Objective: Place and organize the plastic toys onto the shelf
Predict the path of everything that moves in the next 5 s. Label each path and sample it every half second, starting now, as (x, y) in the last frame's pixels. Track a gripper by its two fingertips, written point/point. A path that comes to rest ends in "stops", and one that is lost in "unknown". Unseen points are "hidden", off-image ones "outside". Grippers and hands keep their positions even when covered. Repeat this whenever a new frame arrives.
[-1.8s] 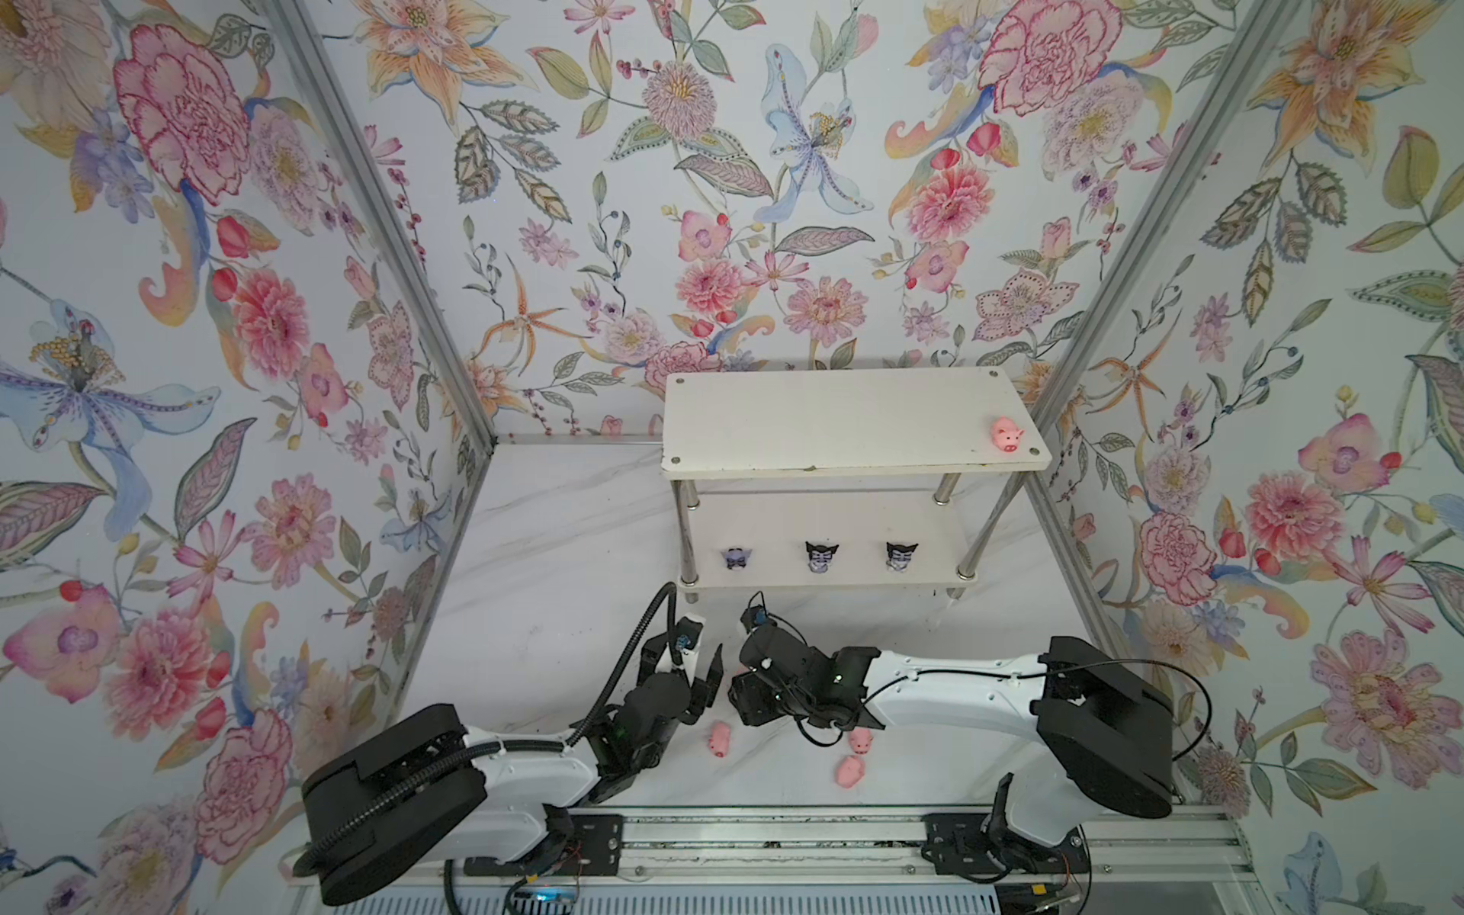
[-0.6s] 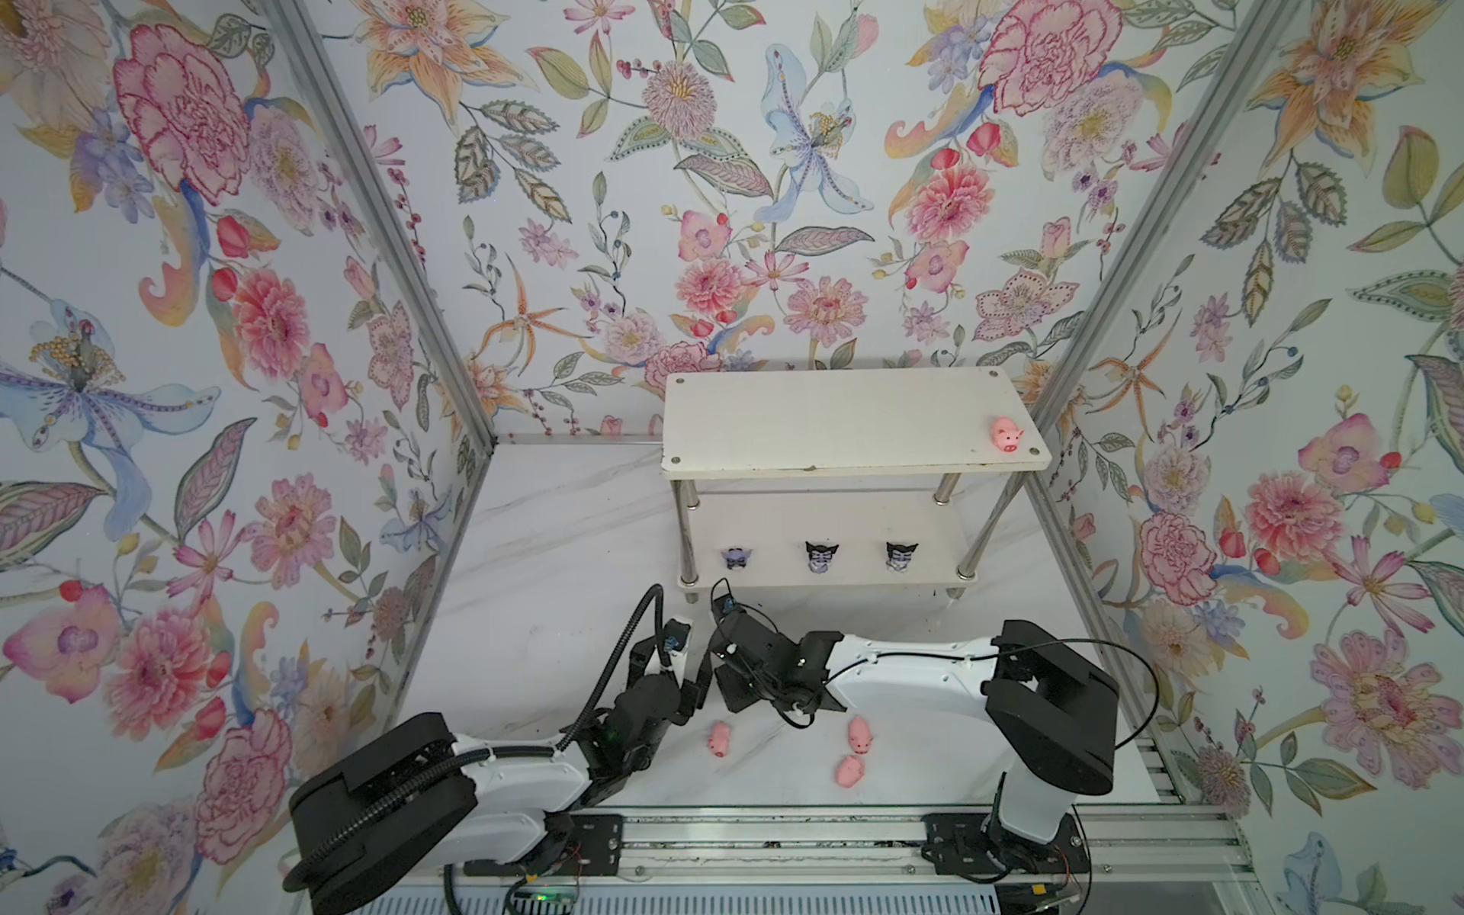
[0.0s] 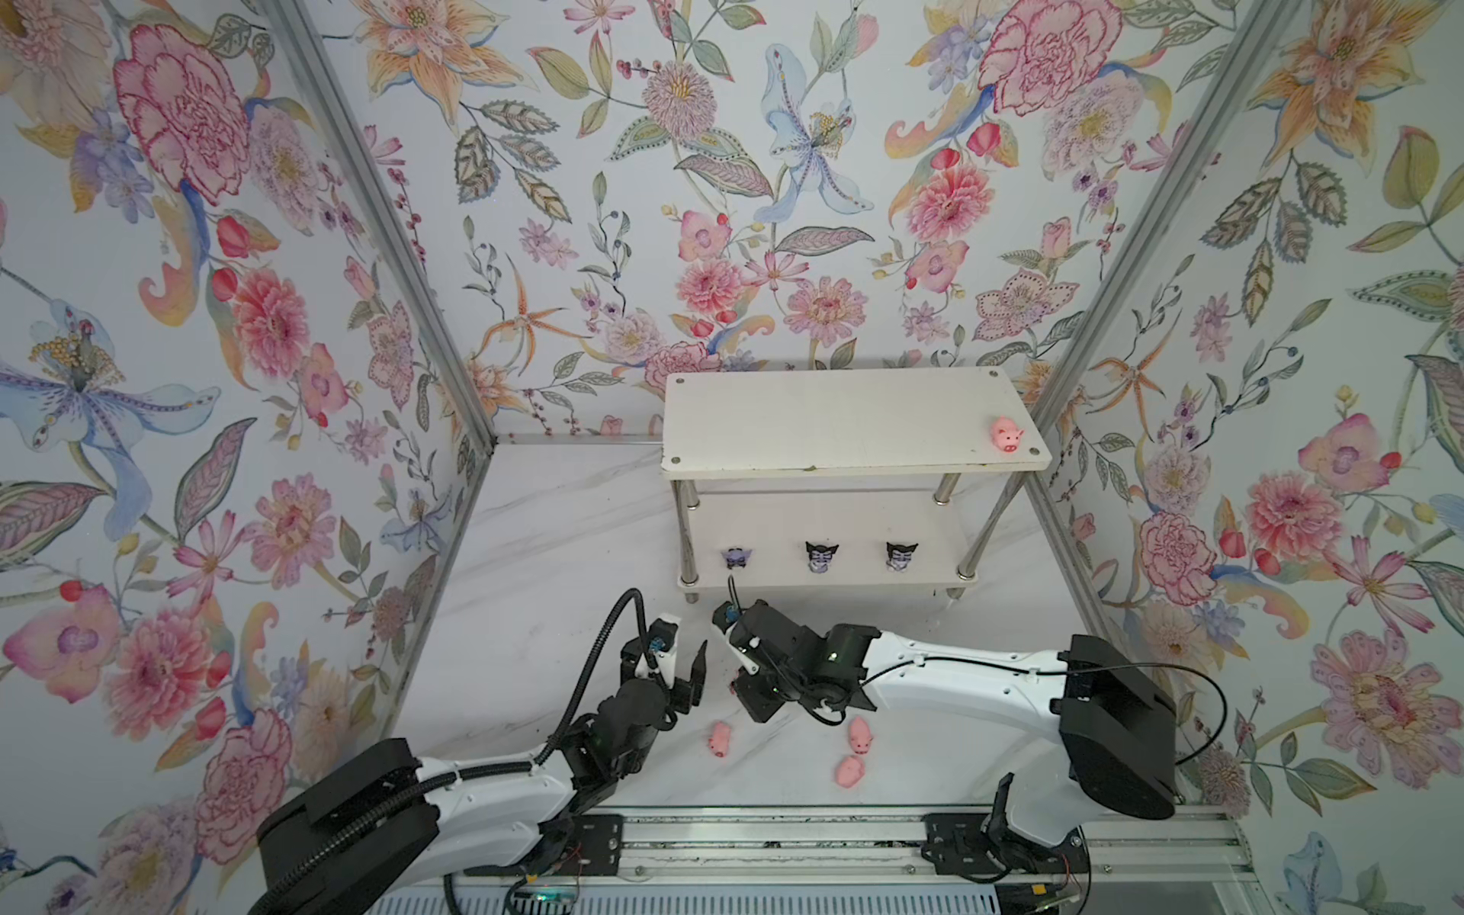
pink toy pig: hidden hidden (738, 705) (737, 686) (732, 679) (732, 691) hidden hidden hidden (931, 457) hidden
right gripper: (743, 709)/(739, 673) (730, 741)/(725, 705) (746, 736)/(745, 697) (748, 714)/(748, 677) (746, 707)/(743, 673) (718, 709)/(725, 677) (708, 693)/(711, 666) (731, 686)/(732, 659) (813, 601)/(817, 574) (922, 474)/(936, 448) (928, 451)/(941, 427)

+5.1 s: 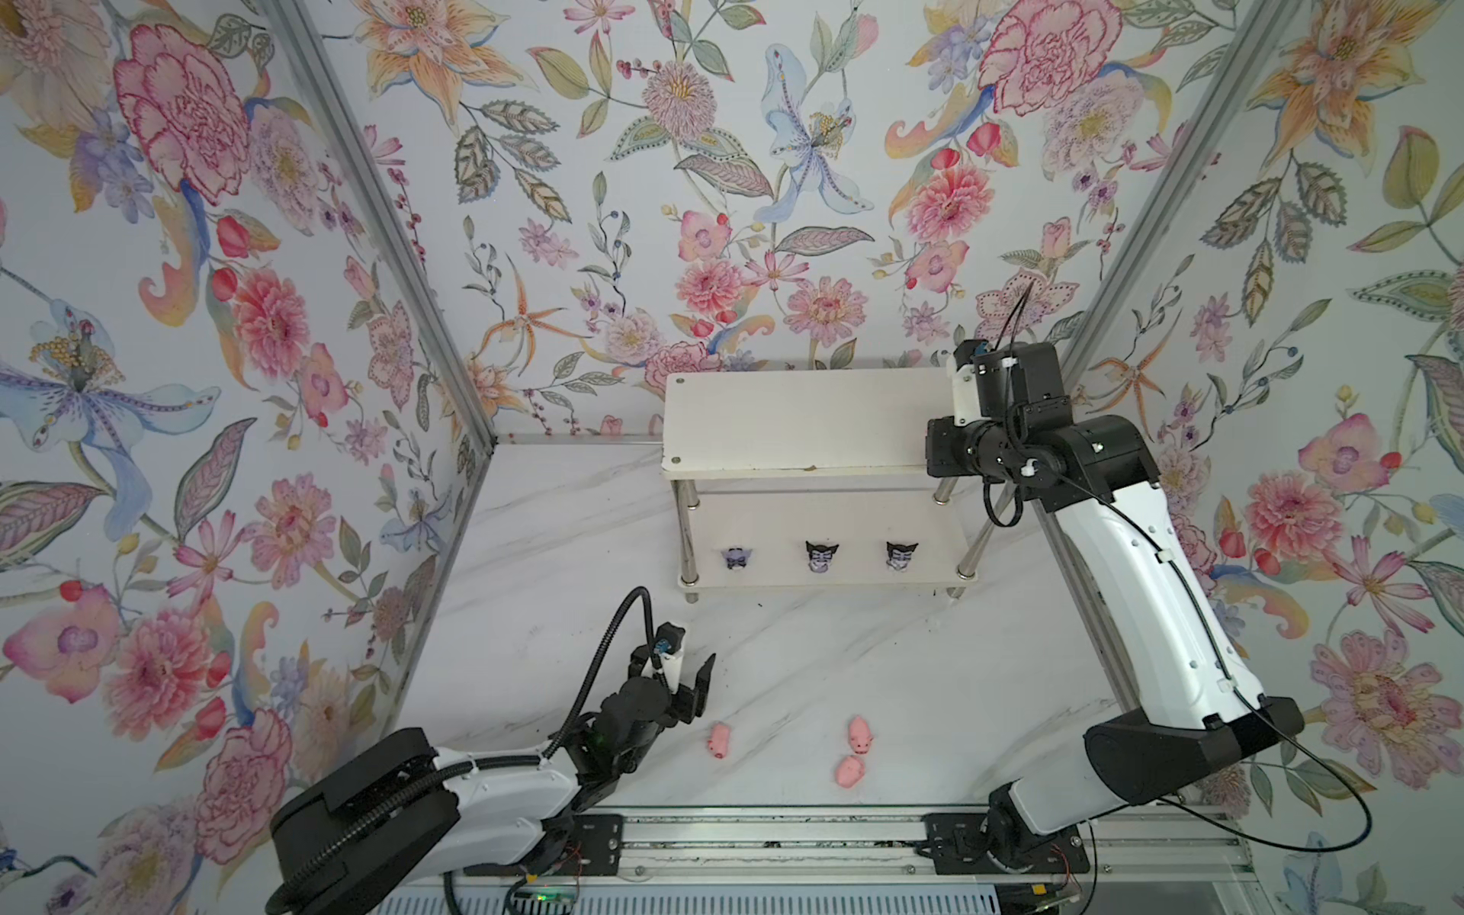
left gripper: (652, 643)/(714, 654) (657, 643)/(718, 656) (658, 643)/(720, 655) (659, 643)/(721, 655) (661, 644)/(722, 657) (663, 645)/(723, 659) (663, 644)/(725, 658) (663, 643)/(727, 657) (659, 639)/(722, 651) (643, 644)/(704, 651) (626, 666)/(684, 671)
right gripper: (929, 446)/(943, 423) (924, 441)/(940, 421) (921, 440)/(938, 418) (922, 441)/(938, 417) (925, 441)/(940, 418) (917, 434)/(934, 412) (922, 435)/(937, 411) (926, 446)/(940, 418) (918, 522)/(922, 486) (846, 671)/(837, 630) (717, 774)/(715, 736)

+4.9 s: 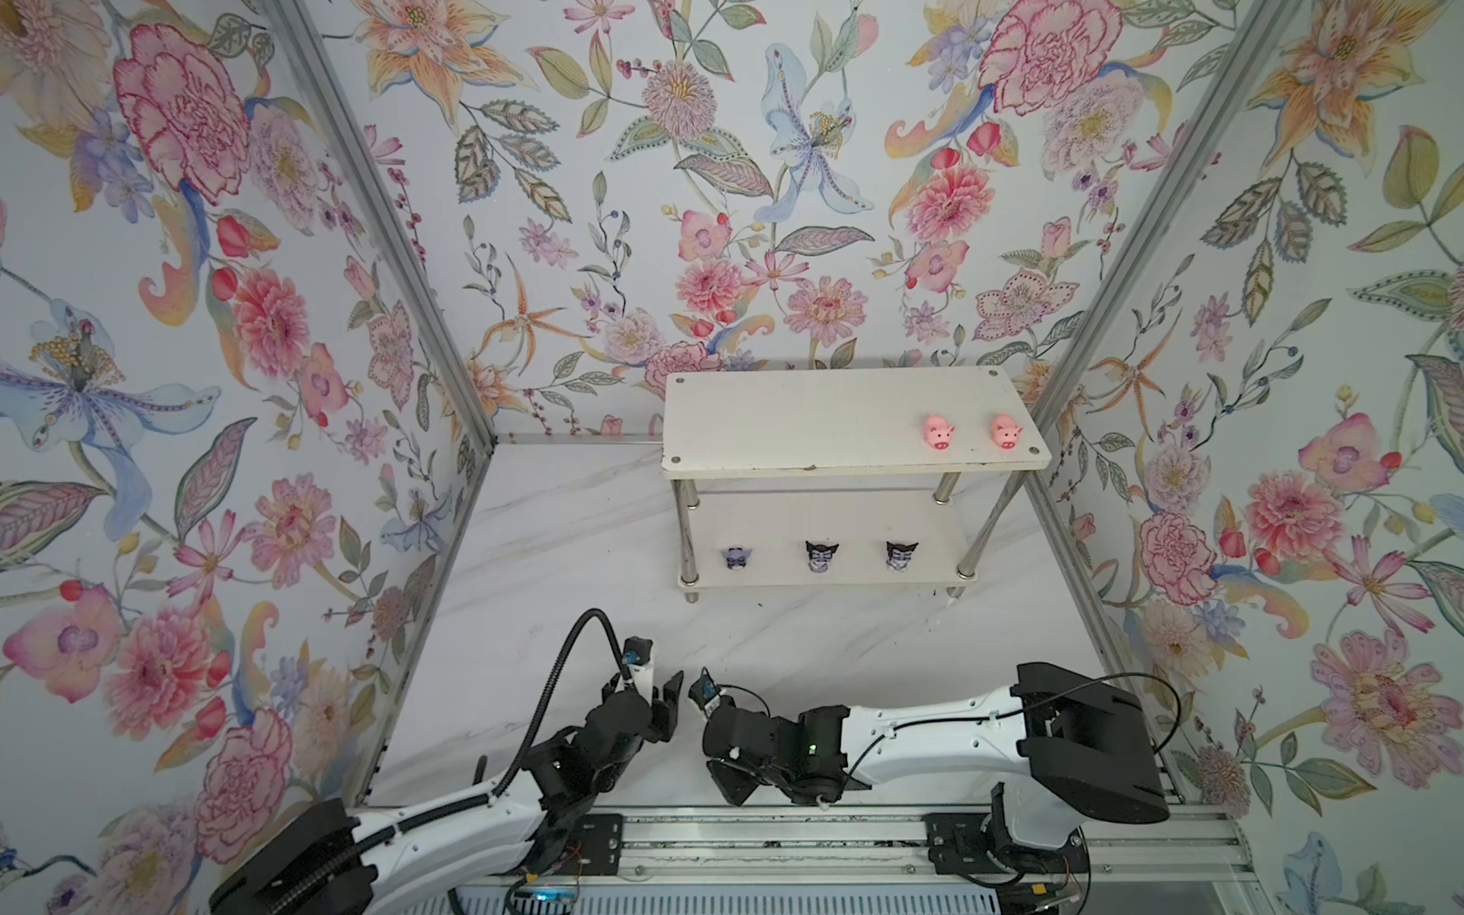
left gripper: (625, 666)/(682, 670) (635, 670)/(696, 674) (643, 686)/(707, 695) (653, 711)/(717, 725) (609, 687)/(672, 679) (582, 681)/(644, 658) (586, 679)/(648, 657) (595, 677)/(657, 663) (599, 673)/(663, 659) stops
right gripper: (716, 775)/(714, 737) (722, 765)/(724, 731) (753, 766)/(749, 729) (776, 767)/(769, 729) (702, 771)/(701, 737) (673, 765)/(680, 735) (701, 752)/(715, 727) (715, 737)/(733, 714) (741, 750)/(743, 723) (723, 752)/(737, 716) (725, 738)/(738, 711)

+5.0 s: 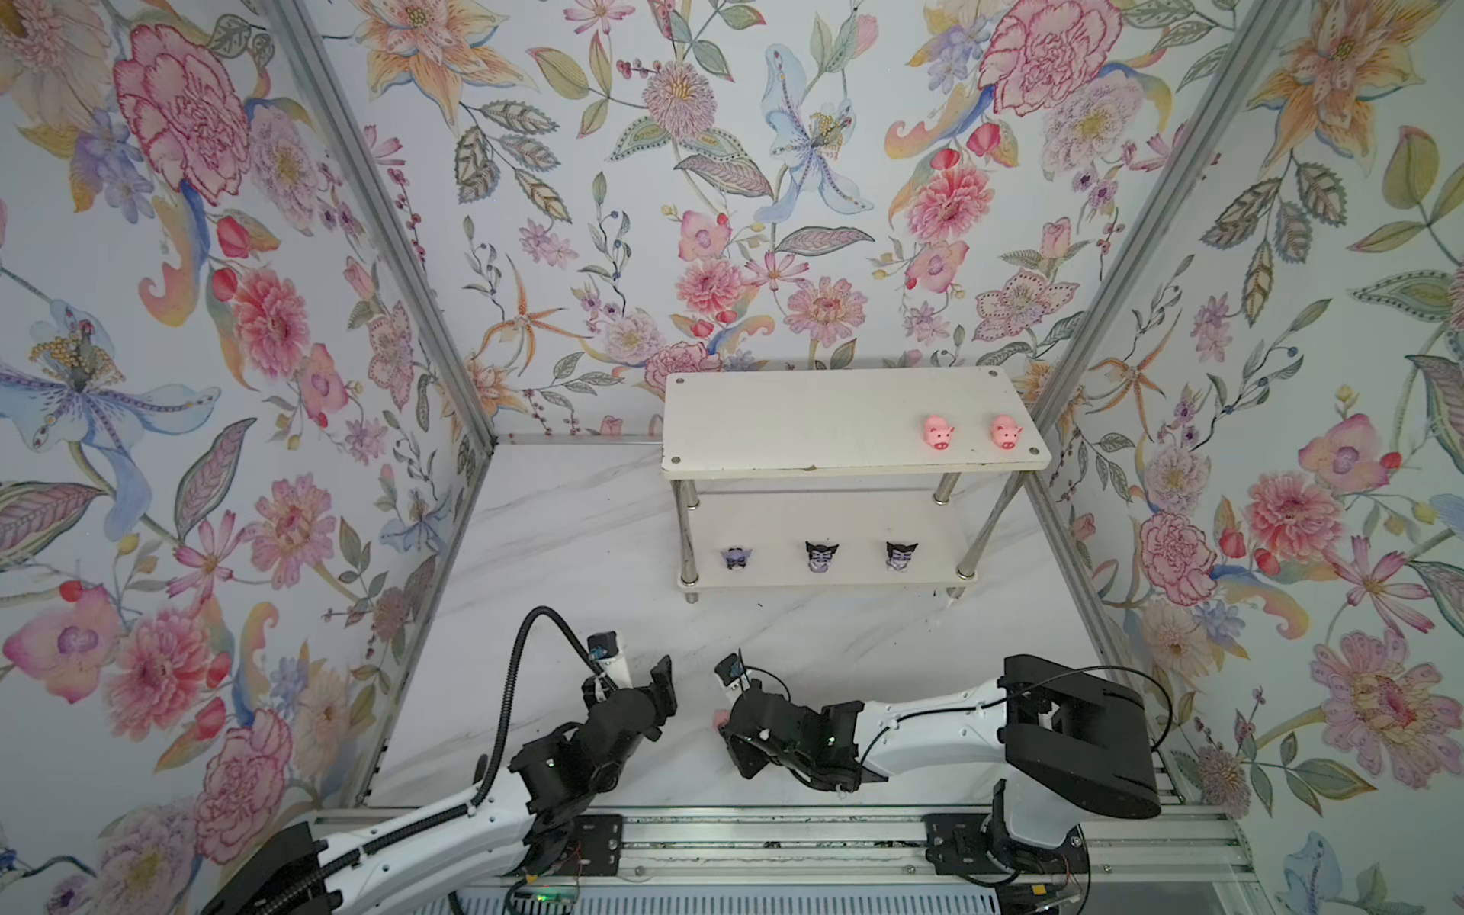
pink toy pig: (727, 721) (750, 716) (825, 584) (872, 451) hidden hidden hidden (869, 430) stops
left gripper: (604, 668)/(668, 654) (606, 663)/(673, 652) (616, 652)/(682, 648) (622, 652)/(689, 654) (618, 650)/(686, 647) (618, 647)/(684, 647) (618, 646)/(683, 645) (618, 645)/(682, 643) (673, 677)/(734, 691) (707, 725)/(764, 757) (757, 721)/(819, 757)
right gripper: (723, 739)/(737, 711) (748, 730)/(757, 702) (818, 598)/(835, 578) (862, 467)/(883, 448) (856, 437)/(878, 419) (856, 437)/(881, 416) (870, 447)/(886, 417) (885, 457)/(892, 419) (887, 682)/(872, 645) (876, 771)/(869, 734) (858, 762)/(860, 725)

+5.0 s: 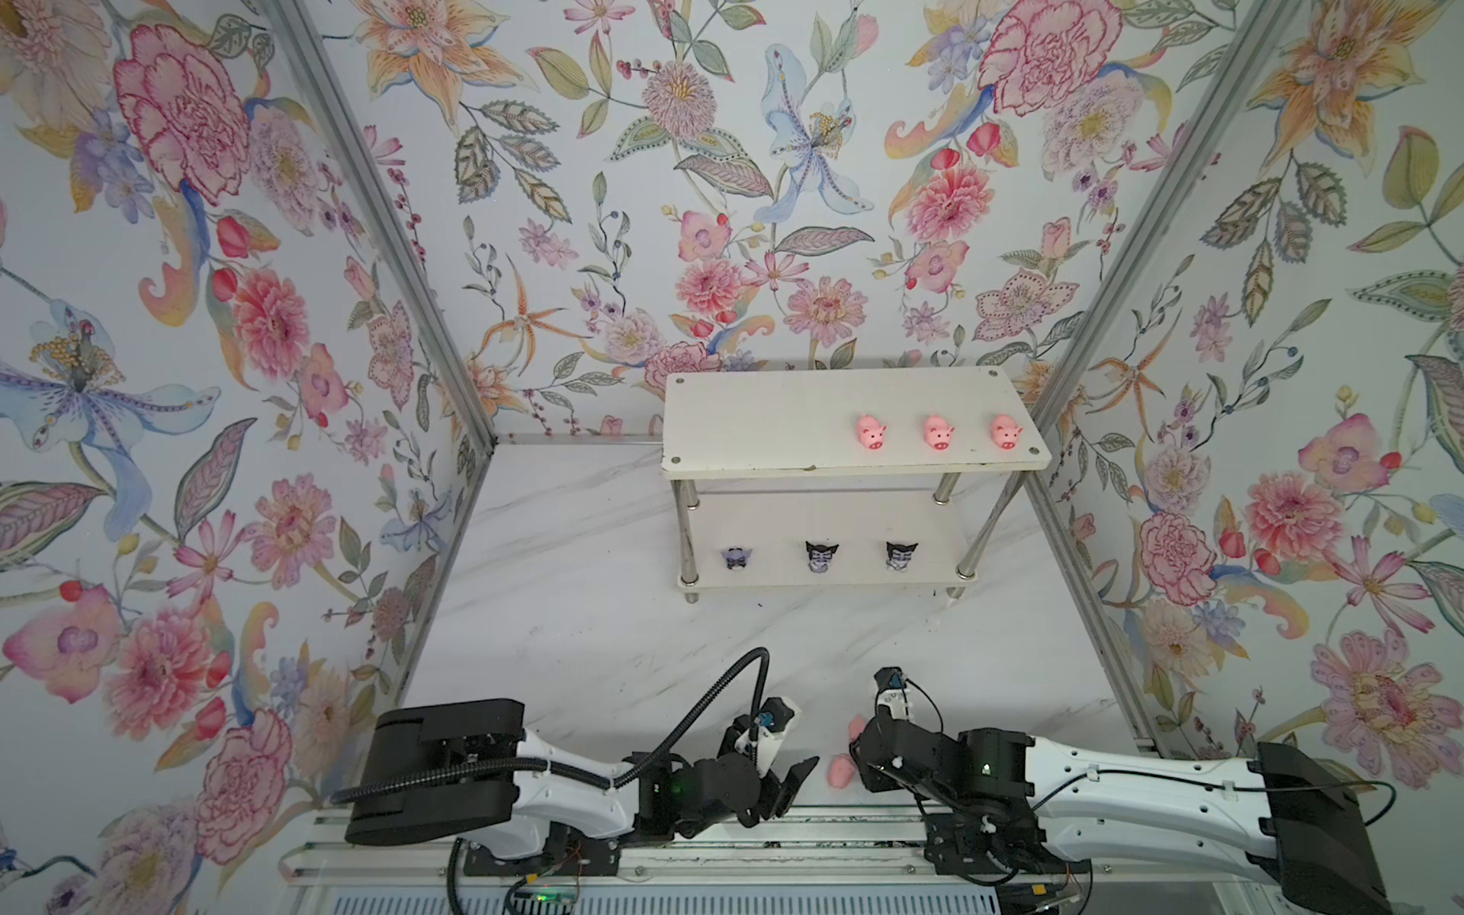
pink toy pig: (860, 730) hidden hidden hidden hidden hidden (775, 700) (756, 704) (741, 705) (742, 694) hidden
left gripper: (757, 721)/(819, 757) (734, 718)/(797, 748) (711, 716)/(775, 739) (686, 702)/(750, 718) (693, 699)/(757, 721) (693, 693)/(758, 716) (699, 692)/(763, 718) (704, 690)/(764, 719) (702, 686)/(758, 713) (716, 681)/(756, 700) (743, 607)/(778, 620)
right gripper: (858, 762)/(860, 725) (821, 751)/(823, 716) (785, 741)/(787, 707) (773, 739)/(775, 705) (798, 741)/(795, 705) (772, 731)/(769, 695) (787, 708)/(782, 673) (781, 722)/(777, 687) (785, 737)/(781, 703) (842, 732)/(831, 695) (876, 730)/(859, 692)

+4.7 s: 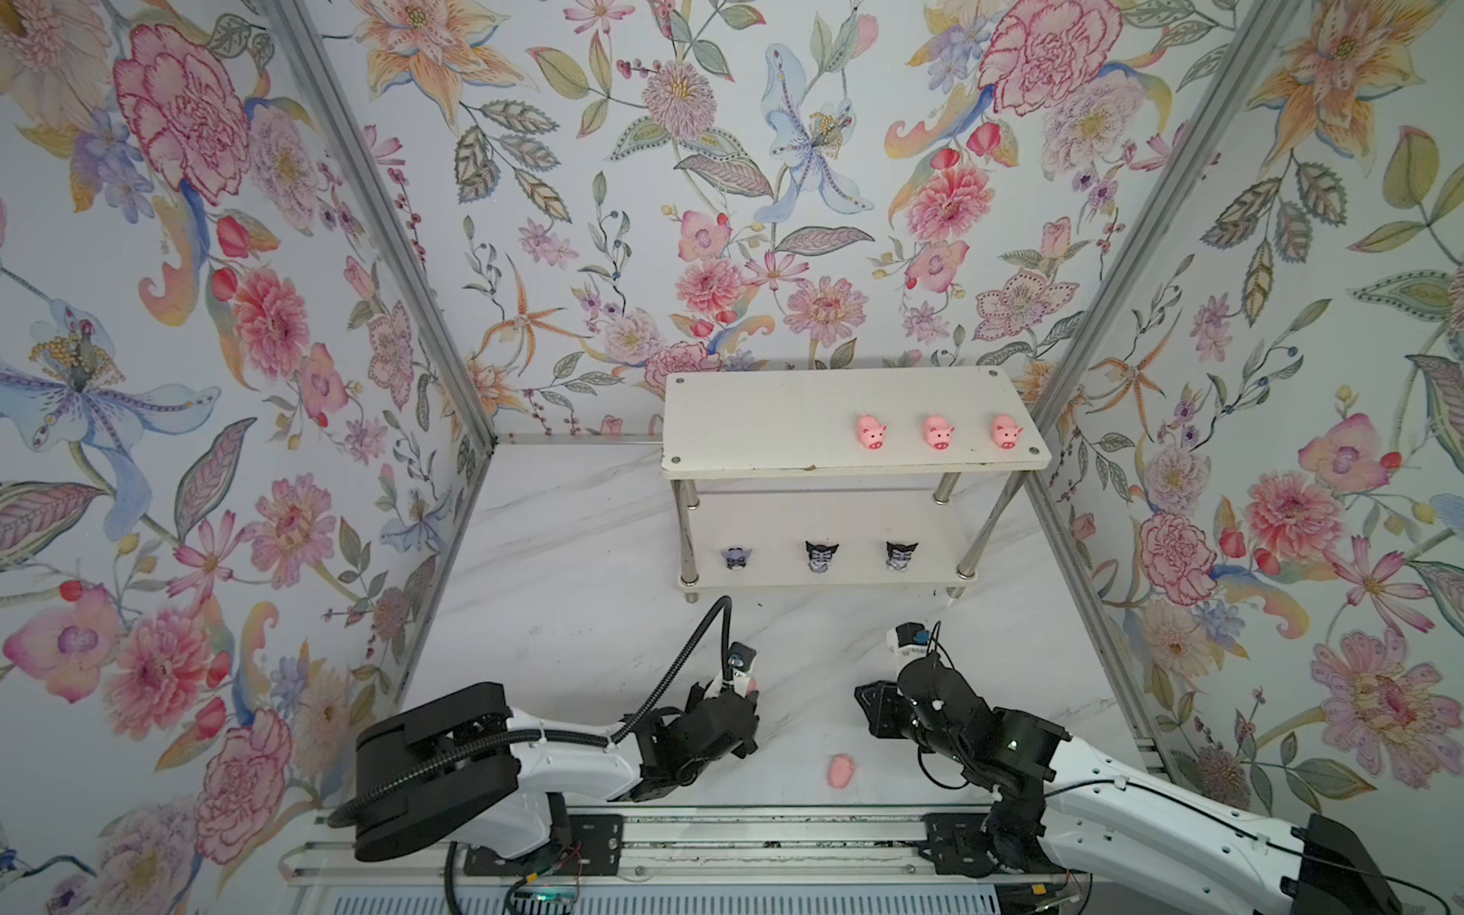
pink toy pig: (743, 686) hidden hidden hidden hidden hidden hidden (780, 428) stops
pink toy pig: (839, 771) (839, 771) (839, 771) (839, 771) (839, 771) (839, 771) (839, 771) (839, 771) (839, 771) (839, 771) (779, 769)
left gripper: (725, 679)/(757, 693) (755, 559)/(792, 572) (785, 439)/(826, 451) (819, 419)/(858, 430) (788, 419)/(827, 430) (763, 417)/(812, 429) (721, 420)/(794, 431) (654, 496)/(739, 499) (663, 668)/(723, 684) stops
right gripper: (872, 727)/(856, 689) (878, 732)/(861, 694) (885, 737)/(867, 700) (888, 732)/(867, 695) (889, 732)/(869, 695) (890, 732)/(869, 695) (890, 732)/(869, 695) (890, 734)/(869, 698) (894, 771)/(869, 732) (864, 794)/(852, 755) (792, 780)/(785, 745)

